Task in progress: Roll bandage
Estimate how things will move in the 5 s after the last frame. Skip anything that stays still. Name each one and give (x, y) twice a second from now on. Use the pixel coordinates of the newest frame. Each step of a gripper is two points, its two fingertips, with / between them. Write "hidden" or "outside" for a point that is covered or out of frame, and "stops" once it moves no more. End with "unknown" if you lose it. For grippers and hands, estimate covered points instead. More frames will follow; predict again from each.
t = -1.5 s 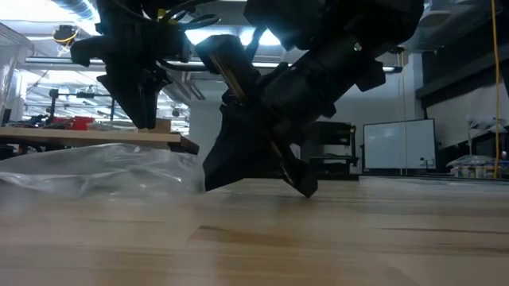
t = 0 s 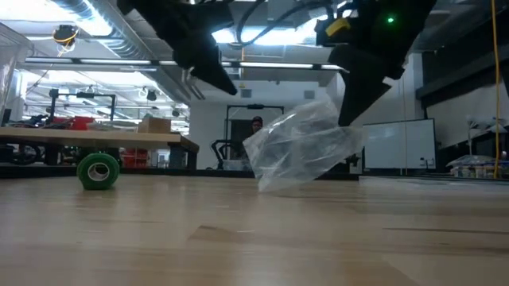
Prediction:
clear plastic zip bag: (304, 145) (290, 120) (283, 109) (282, 107) (280, 102) (276, 99) (272, 102) (268, 108) (263, 113) stops
robot's left gripper: (236, 90)/(235, 92) (248, 78)/(244, 76) (249, 77)/(244, 75) (247, 81)/(245, 80) (246, 82)/(242, 80) (244, 81)/(244, 81) (230, 95)/(230, 95) stops
robot's right gripper: (342, 125)/(342, 125) (332, 100)/(332, 100) (317, 82)/(317, 82) (319, 84)/(319, 84) (316, 75)/(316, 75) (312, 61)/(312, 61) (312, 50)/(315, 48) (303, 73)/(308, 70) (300, 84)/(304, 81) (289, 98)/(294, 98) (287, 115)/(291, 115)

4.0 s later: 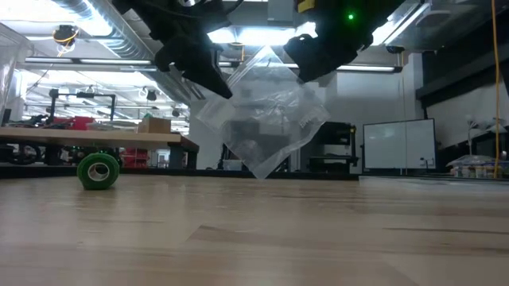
clear plastic zip bag: (263, 113) (262, 113) (261, 114) (259, 115) (258, 117) (254, 120) (253, 120) (259, 115) (266, 110) stops
robot's left gripper: (229, 95)/(229, 95) (229, 96)/(229, 96) (229, 96)/(229, 96) (229, 97)/(229, 97) (228, 97)/(228, 97) (224, 101)/(224, 101) (223, 104)/(223, 104) (226, 98)/(226, 98) (232, 91)/(232, 91) stops
robot's right gripper: (300, 84)/(304, 81) (289, 98)/(294, 98) (287, 115)/(291, 115) (280, 110)/(285, 111) (284, 125)/(291, 125) (288, 132)/(300, 132) (289, 83)/(299, 89) (271, 65)/(281, 73) (260, 51)/(270, 64) (256, 59)/(265, 71) (252, 56)/(259, 65)

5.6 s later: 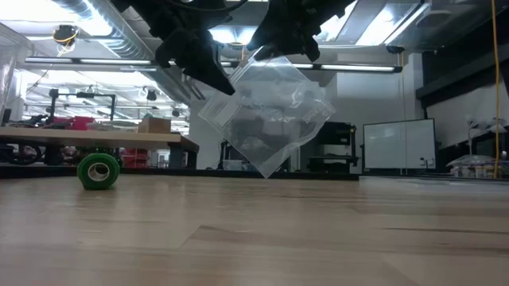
clear plastic zip bag: (266, 112) (266, 112) (266, 112) (266, 112) (266, 112) (276, 119) (279, 121) (281, 120) (282, 119) (284, 117) (286, 108)
robot's left gripper: (231, 92)/(231, 92) (232, 92)/(232, 92) (232, 92)/(232, 92) (232, 92)/(232, 92) (232, 92)/(232, 92) (235, 90)/(231, 92) (249, 75)/(246, 76) (256, 64)/(254, 64) (255, 64)/(255, 64) (253, 67)/(253, 67) (246, 75)/(245, 75)
robot's right gripper: (249, 51)/(256, 60) (249, 50)/(256, 60) (251, 52)/(254, 57) (252, 54)/(253, 55) (252, 54)/(252, 55) (258, 62)/(258, 63) (259, 64)/(260, 64) (259, 64)/(259, 64) (257, 62)/(257, 62) (256, 59)/(256, 59) (255, 59)/(255, 59)

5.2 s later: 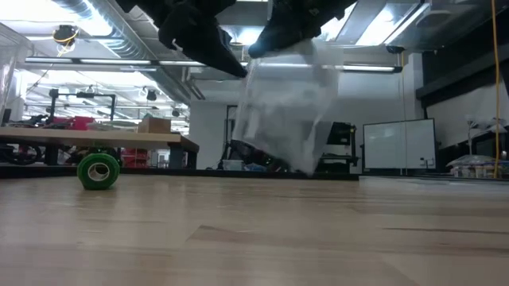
clear plastic zip bag: (286, 105) (275, 108) (281, 112) (277, 113) (273, 113) (270, 112) (266, 112) (262, 113) (264, 111) (283, 118) (290, 122)
robot's left gripper: (241, 80)/(241, 80) (237, 85)/(237, 85) (239, 84)/(235, 85) (239, 84)/(235, 84) (241, 82)/(237, 81) (242, 80)/(240, 80) (223, 96)/(223, 96) (203, 110)/(203, 110) (203, 110)/(202, 110) (219, 102)/(214, 102) (246, 72)/(245, 71)
robot's right gripper: (250, 52)/(250, 52) (249, 48)/(249, 48) (252, 54)/(253, 54) (256, 59)/(256, 59) (251, 50)/(251, 50) (249, 46)/(249, 47) (250, 46)/(250, 46) (250, 45)/(250, 46) (250, 45)/(250, 45) (267, 64)/(267, 64) (266, 64)/(266, 65)

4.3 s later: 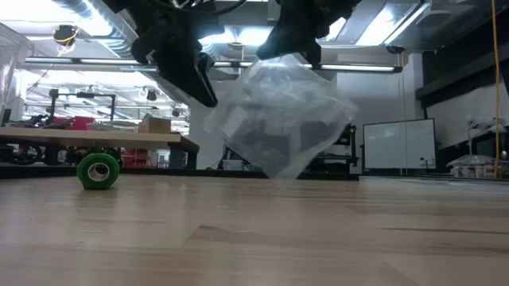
clear plastic zip bag: (281, 117) (288, 121) (300, 116) (310, 106) (298, 112) (294, 119) (296, 122) (297, 117) (299, 114) (300, 101) (289, 111)
robot's left gripper: (215, 105)/(211, 105) (241, 80)/(239, 79) (252, 72)/(252, 72) (253, 72)/(253, 72) (253, 71)/(253, 71) (253, 71)/(253, 71) (249, 75)/(249, 75) (243, 82)/(243, 82) (243, 82)/(243, 81) (243, 80)/(243, 80) (242, 77)/(242, 77)
robot's right gripper: (260, 55)/(260, 56) (267, 65)/(267, 65) (260, 55)/(260, 56) (260, 56)/(260, 56) (259, 58)/(260, 58) (256, 52)/(256, 52) (265, 64)/(265, 64) (260, 56)/(261, 56) (260, 52)/(260, 52) (254, 46)/(254, 46) (255, 47)/(255, 48)

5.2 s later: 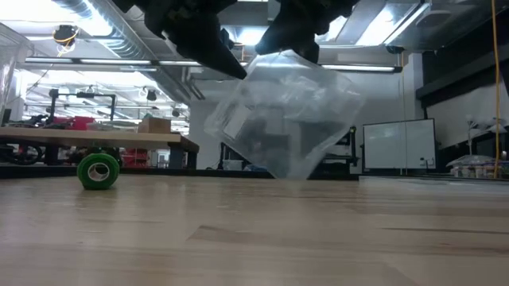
clear plastic zip bag: (285, 114) (293, 119) (293, 117) (291, 109) (289, 117) (291, 117) (289, 114) (287, 109) (299, 105) (289, 103) (282, 112)
robot's left gripper: (243, 78)/(243, 78) (240, 84)/(240, 84) (235, 89)/(235, 89) (235, 87)/(235, 87) (229, 94)/(229, 94) (222, 99)/(222, 99) (222, 98)/(222, 98) (222, 98)/(222, 98) (234, 89)/(234, 89) (232, 83)/(232, 83) (225, 89)/(224, 89)
robot's right gripper: (258, 51)/(258, 51) (263, 57)/(263, 57) (260, 54)/(260, 54) (255, 47)/(255, 48) (260, 52)/(260, 52) (261, 54)/(261, 54) (260, 54)/(260, 54) (254, 45)/(254, 45) stops

